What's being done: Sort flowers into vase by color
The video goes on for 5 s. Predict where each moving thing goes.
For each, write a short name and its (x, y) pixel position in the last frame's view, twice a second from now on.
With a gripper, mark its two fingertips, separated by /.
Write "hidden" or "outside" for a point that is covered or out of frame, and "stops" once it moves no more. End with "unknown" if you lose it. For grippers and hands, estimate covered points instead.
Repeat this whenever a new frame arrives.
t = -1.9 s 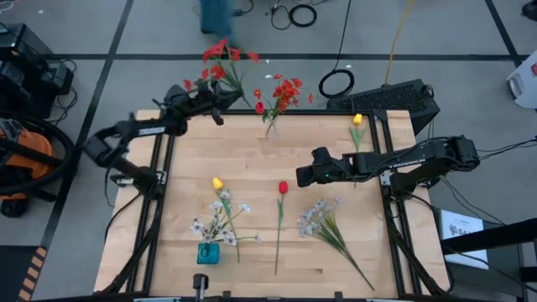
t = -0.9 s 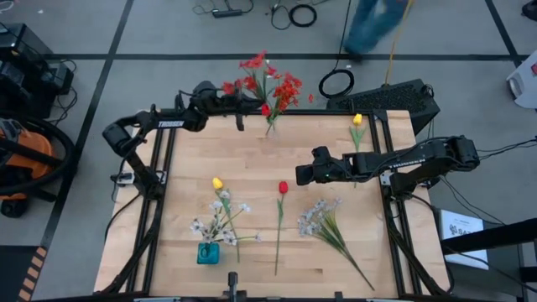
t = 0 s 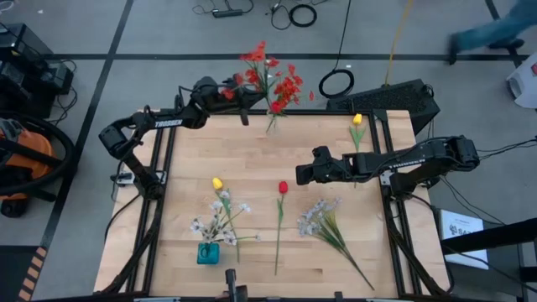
red poppy bunch: (258, 77) (263, 81) (263, 88) (263, 95) (263, 102) stops
yellow tulip: (357, 144) (357, 144) (357, 144) (357, 144) (357, 144) (357, 144) (357, 144) (357, 144) (357, 144) (357, 144) (346, 150)
robot's left gripper: (265, 95)/(265, 95) (267, 99)/(267, 99) (271, 109)/(271, 110) (270, 114)/(271, 116) (265, 111)/(267, 114) (257, 125)/(258, 128) (237, 130)/(240, 133) (227, 144)/(229, 147) (222, 154)/(223, 157) (223, 158)/(224, 161) (223, 159)/(224, 162)
robot's right gripper: (299, 172)/(299, 172) (299, 172)/(299, 172) (299, 172)/(299, 172) (299, 172)/(299, 172) (299, 173)/(299, 173) (299, 173)/(299, 173) (299, 173)/(299, 173) (304, 167)/(304, 167) (347, 152)/(347, 152) (355, 164)/(361, 164) (353, 167)/(353, 167)

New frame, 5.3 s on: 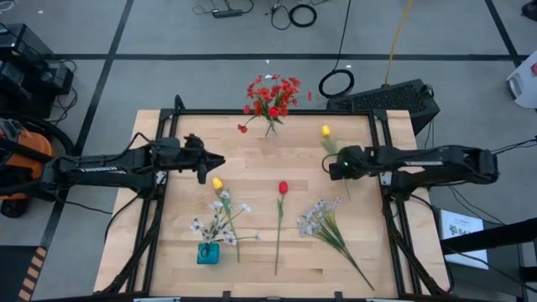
yellow tulip: (335, 156) (321, 128) (266, 135) (218, 145) (204, 139) (201, 136) (200, 134) (201, 135) (191, 125) (177, 146) (167, 176)
robot's left gripper: (224, 158)/(225, 161) (226, 159)/(227, 163) (226, 159)/(225, 163) (215, 161)/(212, 166) (219, 157)/(216, 163) (223, 153)/(222, 159) (223, 150)/(222, 153) (223, 151)/(223, 151) (210, 142)/(210, 142) (201, 155)/(201, 155) (189, 185)/(189, 185)
robot's right gripper: (342, 175)/(342, 175) (324, 160)/(324, 160) (279, 171)/(279, 171) (244, 171)/(245, 171) (229, 162)/(229, 162) (227, 158)/(227, 158) (227, 157)/(227, 157) (228, 158)/(229, 157) (265, 167)/(270, 162) (309, 193)/(314, 189) (319, 211)/(323, 207)

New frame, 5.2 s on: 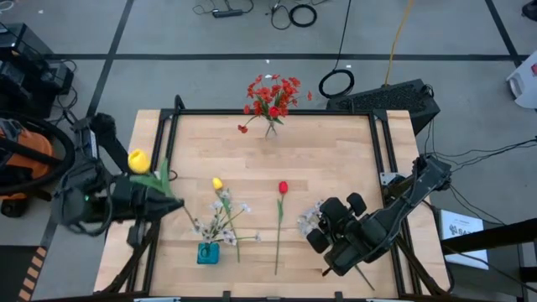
yellow tulip: (164, 189) (167, 232) (178, 232) (185, 231) (192, 234) (190, 241) (195, 237) (202, 230) stops
white blossom bunch: (221, 223) (221, 223) (221, 223) (221, 223) (221, 223) (215, 228) (214, 232) stops
robot's left gripper: (183, 202)/(183, 202) (188, 243)/(188, 243) (194, 237)/(194, 237) (198, 238)/(198, 239) (200, 244)/(200, 245) (199, 247)/(199, 251) (193, 245)/(192, 252) (183, 216)/(183, 223) (179, 203)/(180, 209) (182, 210)/(184, 215) (185, 209)/(187, 214)
robot's right gripper: (319, 214)/(323, 210) (311, 220)/(315, 215) (307, 224)/(310, 219) (305, 221)/(309, 216) (297, 211)/(301, 207) (291, 198)/(295, 195) (289, 192)/(293, 189) (299, 207)/(303, 204) (333, 242)/(337, 239) (344, 255)/(347, 251) (346, 254)/(349, 251)

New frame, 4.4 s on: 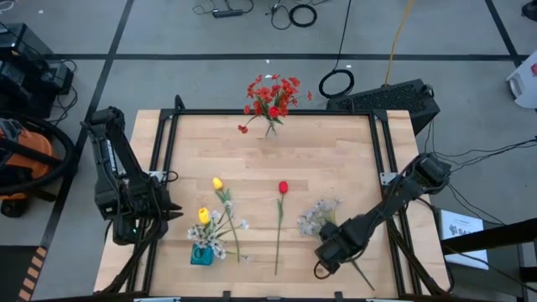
pale blue flower bunch: (330, 236) (330, 237) (330, 238) (320, 229) (307, 217) (308, 195) (306, 156) (287, 126) (258, 118) (228, 116) (225, 116)
robot's left gripper: (182, 209)/(183, 214) (185, 210)/(186, 215) (186, 204)/(188, 209) (197, 189)/(198, 195) (206, 178)/(207, 184) (221, 166)/(222, 172) (234, 151)/(235, 157) (240, 145)/(240, 150) (248, 147)/(247, 153) stops
robot's right gripper: (340, 255)/(343, 252) (344, 256)/(348, 253) (345, 251)/(345, 250) (326, 242)/(326, 242) (310, 237)/(310, 237) (322, 216)/(322, 216) (320, 184)/(320, 184) (297, 157)/(297, 157) (254, 151)/(254, 151) (246, 146)/(246, 146) (244, 146)/(244, 146)

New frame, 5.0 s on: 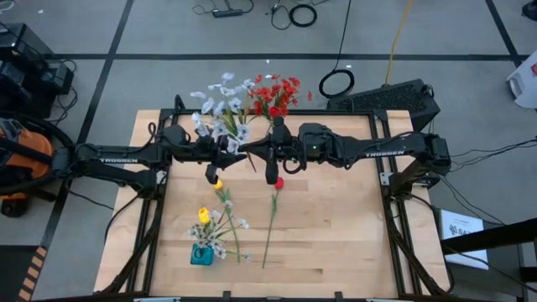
pale blue flower bunch: (225, 116) (226, 116) (226, 116) (227, 116) (213, 120) (185, 127) (156, 134) (164, 161) (160, 177) (164, 196) (173, 222)
robot's left gripper: (247, 149)/(246, 155) (247, 149)/(246, 155) (249, 149)/(248, 154) (249, 152)/(249, 152) (228, 145)/(228, 145) (196, 160)/(196, 160) (177, 175)/(177, 175) (182, 202)/(182, 202) (173, 214)/(173, 214) (175, 236)/(175, 236) (189, 245)/(189, 245)
robot's right gripper: (244, 146)/(244, 146) (244, 146)/(244, 146) (244, 146)/(244, 146) (246, 146)/(246, 145) (268, 153)/(270, 147) (296, 169)/(298, 166) (295, 196)/(295, 196) (290, 210)/(290, 210) stops

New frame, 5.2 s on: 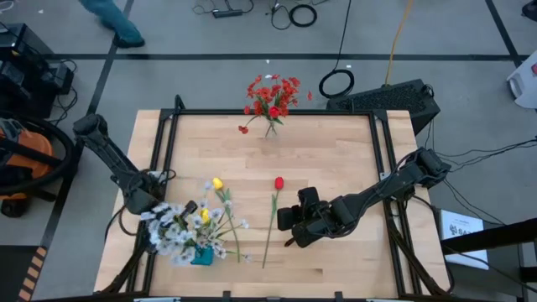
yellow tulip: (203, 229) (203, 229) (203, 229) (202, 228) (198, 227) (195, 225) (193, 224) (192, 221) stops
pale blue flower bunch: (177, 234) (190, 239) (192, 240) (189, 240) (181, 240) (173, 239) (172, 238) (177, 236) (179, 236) stops
white blossom bunch: (216, 235) (216, 237) (216, 237) (215, 235) (211, 229) (206, 222) stops
robot's left gripper: (194, 247)/(194, 247) (198, 252)/(198, 252) (199, 251)/(197, 253) (199, 251)/(198, 252) (201, 248)/(196, 254) (195, 247)/(190, 253) (192, 244)/(187, 250) (193, 240)/(188, 246) (192, 242)/(187, 248) (188, 232)/(183, 238) (190, 225)/(186, 230)
robot's right gripper: (287, 210)/(287, 210) (286, 210)/(286, 210) (286, 210)/(286, 210) (286, 210)/(286, 210) (286, 210)/(286, 210) (286, 210)/(286, 210) (285, 207)/(285, 207) (284, 203)/(284, 202) (284, 202)/(284, 202) (273, 207)/(273, 207) (274, 198)/(274, 198)

